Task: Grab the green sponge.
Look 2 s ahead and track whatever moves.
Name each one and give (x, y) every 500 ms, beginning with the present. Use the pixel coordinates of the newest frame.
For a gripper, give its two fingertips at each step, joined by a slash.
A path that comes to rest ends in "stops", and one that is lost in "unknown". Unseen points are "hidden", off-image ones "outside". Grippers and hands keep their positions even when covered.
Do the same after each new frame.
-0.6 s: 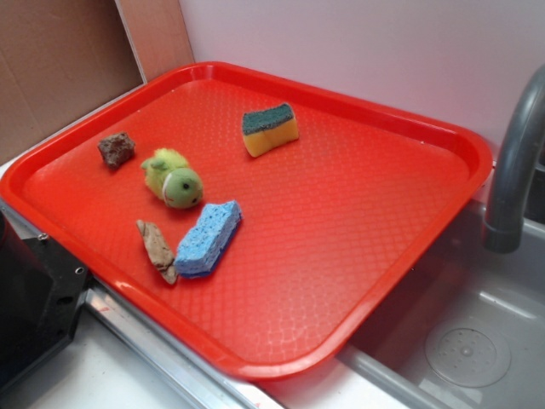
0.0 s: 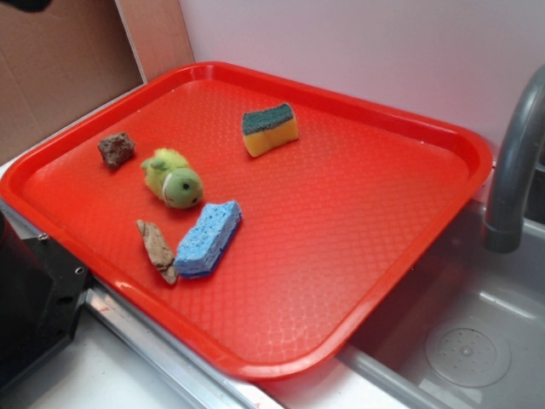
robot's right gripper: outside/(39, 2) (92, 8)/(128, 28) (187, 56)/(216, 83) (240, 112)/(262, 142) (255, 128)/(274, 154)

